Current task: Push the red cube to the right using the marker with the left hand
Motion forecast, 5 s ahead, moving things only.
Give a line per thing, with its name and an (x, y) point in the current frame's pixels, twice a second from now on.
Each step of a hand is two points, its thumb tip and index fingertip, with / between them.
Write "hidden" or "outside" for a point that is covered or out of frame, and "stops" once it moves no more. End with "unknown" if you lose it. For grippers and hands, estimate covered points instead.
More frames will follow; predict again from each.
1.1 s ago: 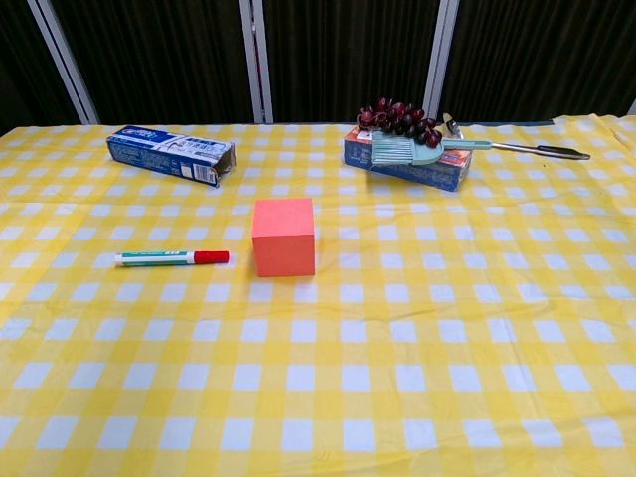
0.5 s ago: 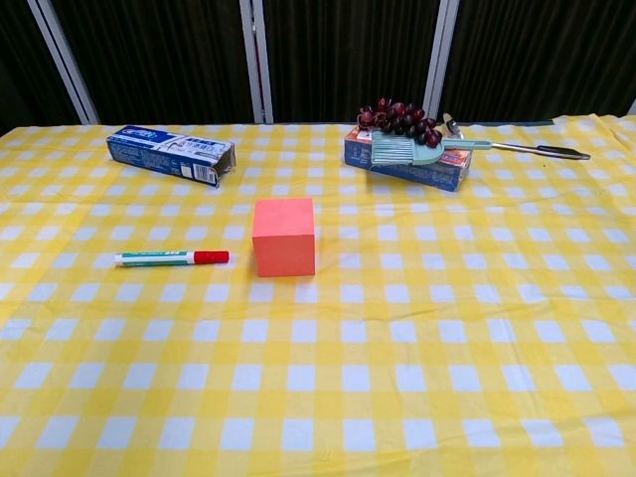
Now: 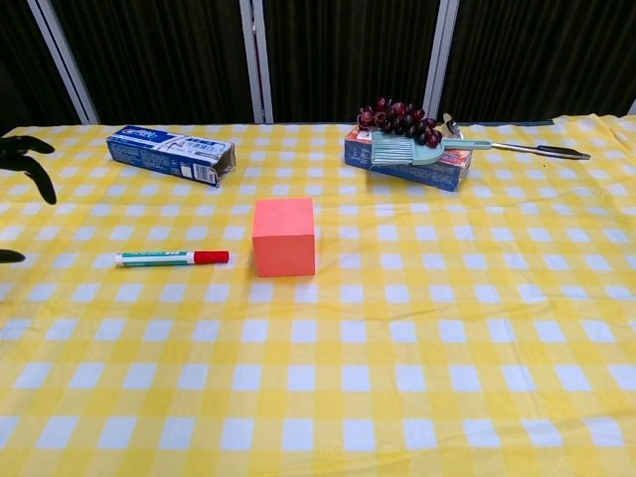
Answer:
red cube: (284, 237) (284, 237) (284, 237) (284, 237) (284, 237) (286, 237) (297, 238) (339, 241) (375, 246) (417, 253) (458, 261)
marker with red cap: (172, 258) (172, 258) (172, 259) (171, 260) (164, 255) (175, 246) (214, 248) (254, 247) (291, 248) (330, 251) (368, 256)
left robot hand: (23, 257)/(53, 202) (122, 262)/(135, 235) (144, 267)/(153, 248) (154, 272)/(162, 253) (150, 265)/(156, 248) (162, 256)/(167, 239) (200, 258)/(206, 241) (238, 257)/(244, 241) (272, 258)/(278, 241) (309, 260)/(315, 242) (344, 266)/(351, 247)

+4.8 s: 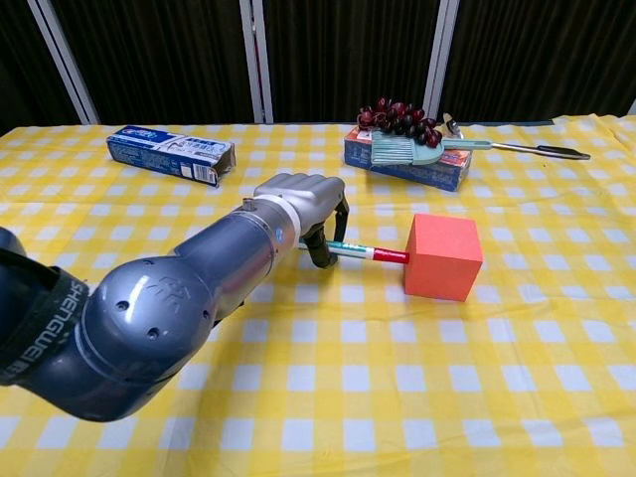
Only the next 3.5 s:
red cube: (443, 257) (480, 267) (500, 268) (516, 268) (525, 268) stops
marker with red cap: (355, 251) (389, 263) (411, 263) (426, 263) (430, 263) (406, 259) (309, 238) (194, 230)
left robot hand: (332, 260)/(338, 242) (363, 273)/(370, 254) (382, 272)/(389, 253) (397, 272)/(405, 253) (401, 272)/(409, 253) (382, 269)/(390, 250) (291, 248)/(297, 230) (175, 241)/(181, 223)

